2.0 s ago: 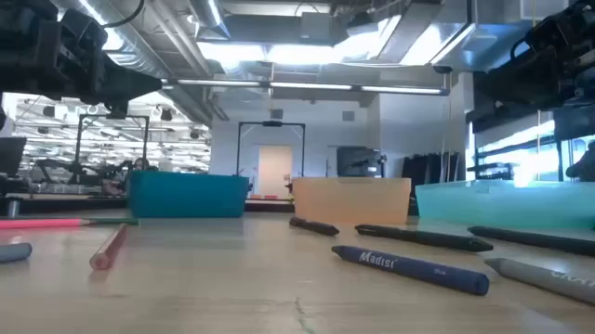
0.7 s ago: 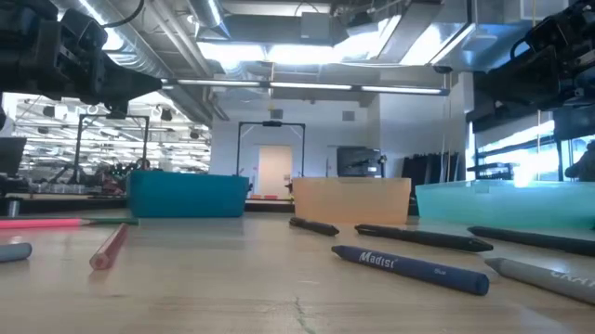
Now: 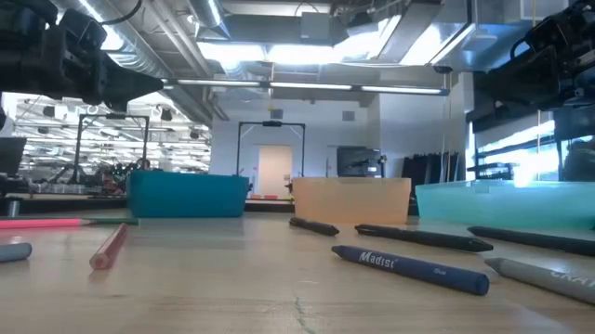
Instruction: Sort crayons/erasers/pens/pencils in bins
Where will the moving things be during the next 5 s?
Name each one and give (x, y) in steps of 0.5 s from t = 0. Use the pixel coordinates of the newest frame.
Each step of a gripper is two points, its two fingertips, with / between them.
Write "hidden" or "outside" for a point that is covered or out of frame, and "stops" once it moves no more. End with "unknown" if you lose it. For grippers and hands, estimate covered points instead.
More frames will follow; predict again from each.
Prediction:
robot's left gripper: (162, 86)/(162, 86) (160, 35)/(160, 35) (160, 51)/(160, 51) (158, 65)/(158, 65) (155, 71)/(160, 71) (149, 52)/(154, 51) (143, 56)/(147, 55) (165, 52)/(165, 51) (167, 54)/(166, 47) (173, 56)/(173, 52) (177, 69)/(176, 65)
robot's right gripper: (474, 84)/(473, 85) (458, 83)/(458, 84) (458, 53)/(457, 55) (443, 79)/(443, 81) (433, 67)/(434, 77) (420, 78)/(427, 85) (444, 102)/(447, 103) outside outside outside (403, 71)/(407, 78)

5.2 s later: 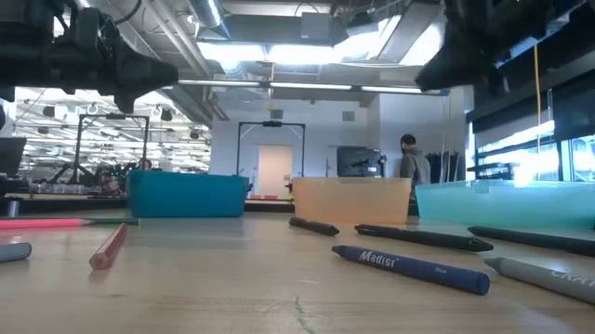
black pen: hidden hidden hidden hidden hidden hidden hidden hidden (345, 223) (339, 223) (332, 224)
robot's left gripper: (179, 80)/(178, 75) (180, 66)/(180, 63) (178, 69)/(179, 65) (177, 108)/(178, 105) (178, 101)/(178, 97) (177, 96)/(176, 92) (175, 69)/(173, 64) (170, 56)/(167, 50) (166, 57)/(162, 51) stops
robot's right gripper: (416, 87)/(420, 94) (444, 133)/(450, 137) (493, 150)/(500, 153) outside outside outside (557, 202)/(561, 202) (372, 122)/(373, 122) (340, 169)/(345, 171) (325, 232)/(338, 229) (338, 235)/(341, 234)

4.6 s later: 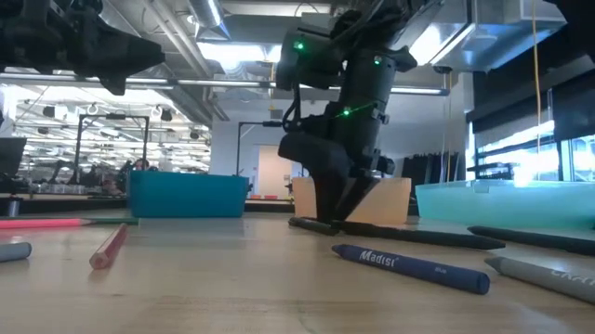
black pen: (338, 224) (330, 224) (324, 225) (324, 225) (324, 225) (311, 224) (324, 222) (301, 222) (295, 222) (296, 222) (290, 210)
black pen: (314, 226) (304, 226) (297, 225) (297, 225) (297, 225) (279, 226) stops
robot's right gripper: (327, 235)/(339, 232) (338, 228)/(340, 227) (255, 156)/(255, 156) (271, 187)/(280, 191) (283, 211)/(291, 212) (293, 237)/(301, 236) (313, 230)/(315, 230) (270, 171)/(271, 172) (290, 203)/(296, 202) (301, 233)/(308, 231) (304, 230)/(306, 230)

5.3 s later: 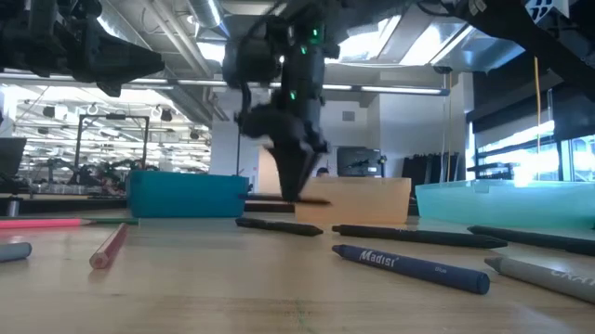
black pen: (284, 199) (218, 137) (202, 152) (204, 177) hidden hidden hidden hidden hidden hidden hidden
black pen: (279, 226) (279, 226) (279, 226) (279, 226) (279, 226) (279, 226) (278, 227) (275, 227) (276, 227) (283, 226) (263, 200)
robot's left gripper: (164, 67)/(162, 62) (166, 68)/(164, 64) (166, 72)/(166, 69) (166, 78)/(165, 75) (165, 84)/(164, 82) (165, 88)/(164, 85) (166, 85)/(165, 82) stops
robot's right gripper: (289, 202)/(291, 202) (213, 136)/(217, 138) (198, 152)/(201, 154) (203, 180)/(208, 183) (190, 152)/(204, 156) (205, 172)/(222, 169) (278, 217)/(292, 209) (280, 198)/(294, 192) (263, 224)/(281, 219) (286, 245)/(292, 244) (263, 207)/(267, 208)

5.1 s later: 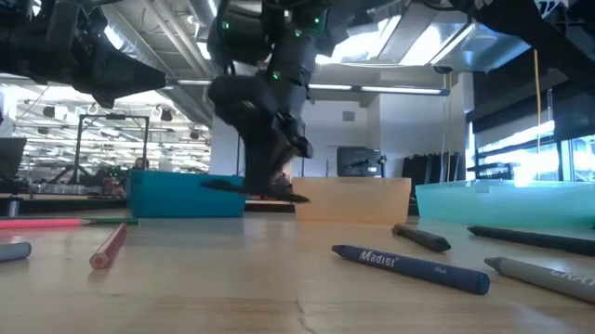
robot's left gripper: (166, 84)/(165, 80) (166, 85)/(165, 82) (164, 97)/(163, 95) (160, 109)/(160, 108) (158, 114)/(156, 112) (159, 115)/(157, 113) (167, 100)/(166, 97) (177, 92)/(175, 89) (189, 93)/(185, 86) (223, 113)/(220, 109) (234, 134)/(235, 134)
robot's right gripper: (247, 192)/(250, 193) (191, 118)/(195, 119) (189, 161)/(194, 162) (197, 164)/(211, 165) (223, 125)/(237, 123) (253, 138)/(267, 132) (343, 137)/(362, 141) (478, 167)/(498, 161) (532, 211)/(551, 201) (539, 262)/(560, 254) (531, 264)/(538, 261)

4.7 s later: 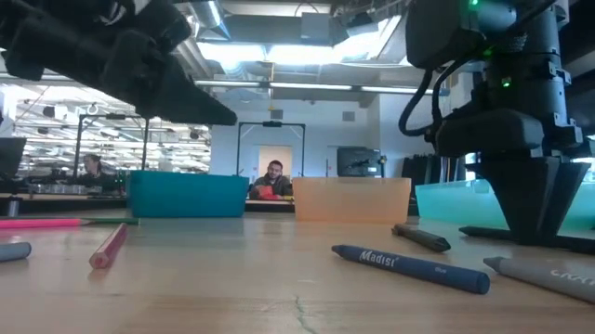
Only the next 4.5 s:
black pen: (537, 239) (531, 239) (395, 186) (252, 119) (194, 142) hidden hidden hidden hidden hidden
robot's left gripper: (236, 124)/(235, 122) (232, 140)/(234, 141) (226, 103)/(228, 104) (196, 77)/(198, 80) (165, 71)/(169, 73) (158, 73)/(160, 73) (156, 80)/(159, 80) (159, 101)/(161, 99) (173, 85)/(173, 84) (183, 97)/(180, 95)
robot's right gripper: (540, 266)/(560, 259) (530, 260)/(533, 259) (383, 191)/(386, 192) (239, 108)/(241, 112) (184, 137)/(187, 139) (194, 182)/(200, 185) (190, 153)/(205, 156) (215, 156)/(228, 150) (306, 122)/(313, 111) (233, 100)/(232, 109)

